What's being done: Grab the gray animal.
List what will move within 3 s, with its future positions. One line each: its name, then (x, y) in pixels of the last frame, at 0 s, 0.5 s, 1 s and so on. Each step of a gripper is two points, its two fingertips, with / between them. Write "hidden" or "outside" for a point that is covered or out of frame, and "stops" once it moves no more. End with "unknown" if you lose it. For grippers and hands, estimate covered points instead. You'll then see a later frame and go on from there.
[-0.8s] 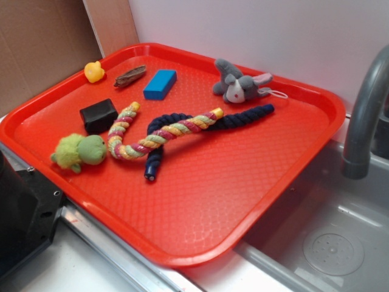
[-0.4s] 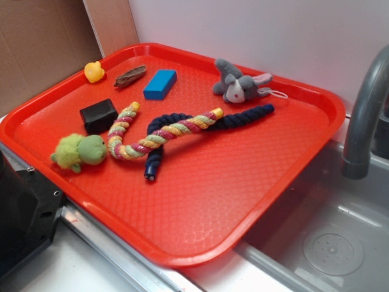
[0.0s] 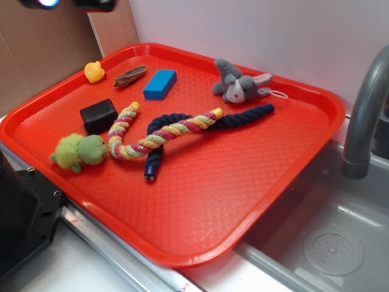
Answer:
gray plush bunny: (239, 84) (239, 84) (239, 84) (239, 90) (193, 59) (129, 20) (80, 2)
robot's right gripper: (53, 10)/(99, 12) (122, 41)/(172, 23) (176, 65)/(222, 51) (204, 105)/(247, 95) (190, 90)/(213, 89) (108, 6)/(123, 9) outside

